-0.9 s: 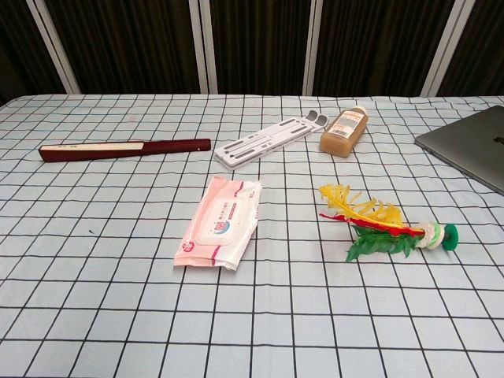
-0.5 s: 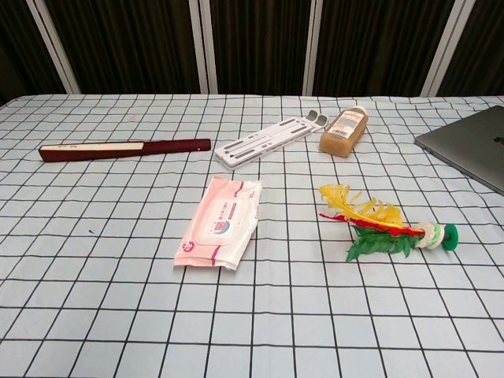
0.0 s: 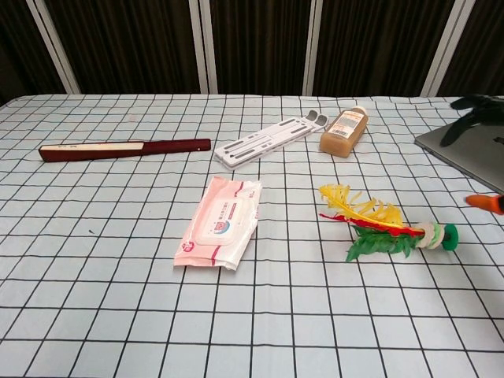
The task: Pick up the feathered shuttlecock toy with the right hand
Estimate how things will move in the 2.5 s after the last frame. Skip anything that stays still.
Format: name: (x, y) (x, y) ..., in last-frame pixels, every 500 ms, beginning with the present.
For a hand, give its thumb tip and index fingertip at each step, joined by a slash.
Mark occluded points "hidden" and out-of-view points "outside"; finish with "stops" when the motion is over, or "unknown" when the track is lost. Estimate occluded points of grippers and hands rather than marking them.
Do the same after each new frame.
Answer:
feathered shuttlecock toy: (389, 226) (389, 226) (389, 226) (384, 228) (409, 184) (453, 176)
right robot hand: (466, 200)/(443, 144) (386, 217)/(377, 187) (340, 215)/(341, 211) (334, 213)/(336, 209) (405, 138)/(408, 132) (475, 133)/(473, 125)

